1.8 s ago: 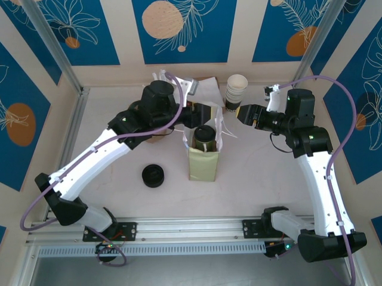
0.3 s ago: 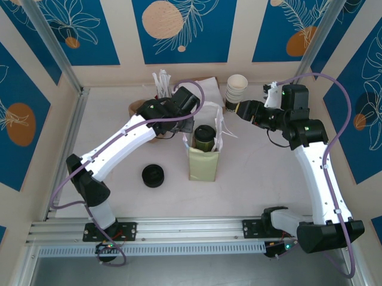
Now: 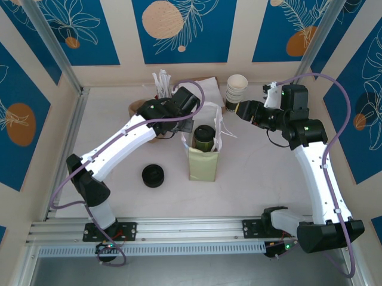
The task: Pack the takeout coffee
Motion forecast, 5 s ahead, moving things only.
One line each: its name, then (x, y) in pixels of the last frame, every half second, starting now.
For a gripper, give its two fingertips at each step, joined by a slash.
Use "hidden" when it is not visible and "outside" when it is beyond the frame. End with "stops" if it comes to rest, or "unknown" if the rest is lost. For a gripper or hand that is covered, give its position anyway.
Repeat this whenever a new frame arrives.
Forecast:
green paper bag: (203, 143) (200, 143) (184, 140) (177, 140) stops
green coffee cup with black lid: (204, 139) (203, 139) (186, 136) (180, 136) stops
robot's left gripper: (182, 121)/(185, 121) (179, 120)/(179, 120) (163, 119)/(163, 119) (155, 118)/(161, 119) (150, 110)/(162, 111) (139, 109)/(151, 110) (133, 113)/(146, 114) (128, 115)/(143, 116) stops
robot's right gripper: (237, 109)/(245, 113) (236, 108)/(244, 112) (234, 107)/(242, 111) (222, 101)/(231, 104) (207, 95)/(218, 97) (196, 92)/(208, 92) (196, 101)/(211, 99) (197, 98)/(212, 96) (196, 98)/(208, 96) (198, 98)/(204, 97) (198, 97)/(200, 96)

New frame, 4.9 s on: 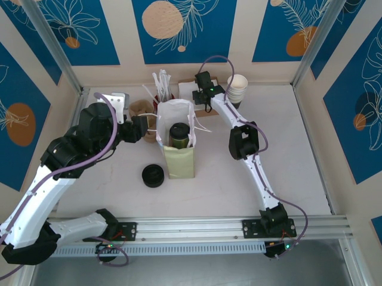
white paper napkin: (199, 94) (194, 83) (189, 72) (185, 79) (176, 108) (169, 120) (171, 124) (175, 126) stops
robot's left gripper: (126, 116)/(143, 118) (125, 117)/(143, 118) (121, 118)/(144, 118) (120, 119)/(143, 119) (116, 119)/(140, 119) (114, 123)/(138, 123) (114, 124)/(138, 124) stops
robot's right gripper: (198, 97)/(201, 97) (197, 86)/(197, 86) (195, 65)/(195, 65) (195, 72)/(196, 72) (182, 102)/(182, 102) (172, 118)/(173, 118) (173, 125)/(174, 125) (177, 128)/(178, 128) (182, 130)/(182, 130) (173, 121)/(183, 120) (165, 120)/(174, 118)

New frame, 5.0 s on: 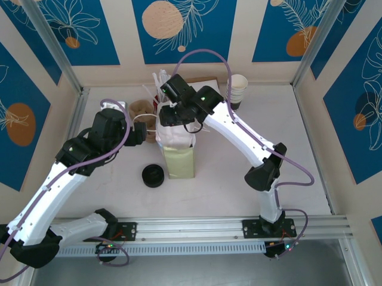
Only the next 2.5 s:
robot's left gripper: (116, 126)/(140, 125) (110, 120)/(137, 118) (91, 116)/(117, 112) (98, 134)/(120, 131) (102, 141)/(123, 138) (110, 140)/(130, 139)
robot's right gripper: (165, 119)/(174, 118) (169, 106)/(179, 104) (225, 103)/(246, 104) (255, 127)/(276, 133) (245, 134)/(264, 136) (241, 133)/(260, 132)

